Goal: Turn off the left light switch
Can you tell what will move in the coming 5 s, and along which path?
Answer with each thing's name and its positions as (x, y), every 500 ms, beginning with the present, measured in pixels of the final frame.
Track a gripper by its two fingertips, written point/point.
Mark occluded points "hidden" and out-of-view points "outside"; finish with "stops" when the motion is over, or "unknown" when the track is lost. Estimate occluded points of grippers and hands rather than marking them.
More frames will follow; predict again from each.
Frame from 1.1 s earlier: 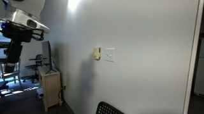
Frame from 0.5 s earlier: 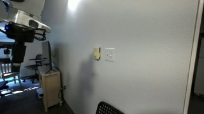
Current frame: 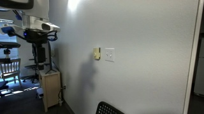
gripper: (42, 69)/(38, 63) (65, 65)/(58, 62) (73, 65)/(65, 63) (75, 64)/(66, 63) (83, 61)/(72, 63) (85, 62)/(74, 64) (88, 59)/(77, 63) (94, 48)/(85, 55) (99, 48)/(92, 55) (102, 49)/(96, 57) (102, 50)/(96, 58)

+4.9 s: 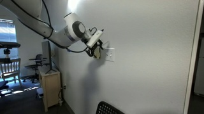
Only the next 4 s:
gripper: (102, 50)/(96, 57) (102, 51)/(97, 59) (102, 56)/(96, 63) (103, 56)/(98, 63) (106, 52)/(101, 60) (106, 53)/(101, 60) (106, 55)/(101, 62) stops

